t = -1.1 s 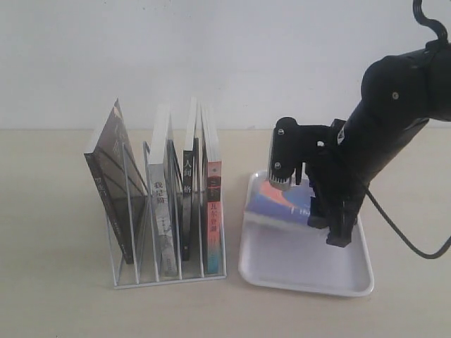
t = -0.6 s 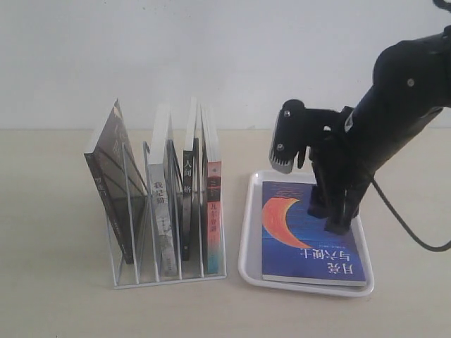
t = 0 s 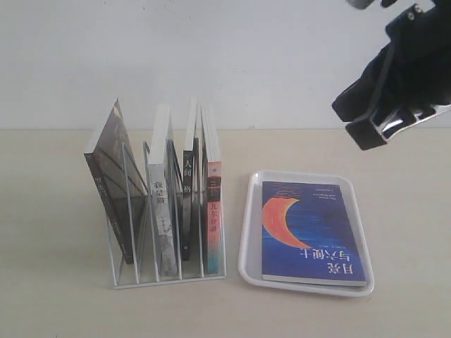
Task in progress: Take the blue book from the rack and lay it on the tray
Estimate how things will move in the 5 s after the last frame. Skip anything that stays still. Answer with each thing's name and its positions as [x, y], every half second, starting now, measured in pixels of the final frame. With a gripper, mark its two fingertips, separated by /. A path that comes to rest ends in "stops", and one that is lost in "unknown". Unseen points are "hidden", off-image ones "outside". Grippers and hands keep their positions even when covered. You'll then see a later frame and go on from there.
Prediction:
robot's right gripper: [339, 102]/[339, 102] [344, 108]/[345, 108] [344, 107]/[344, 107] [361, 73]/[361, 73] outside outside outside outside stops

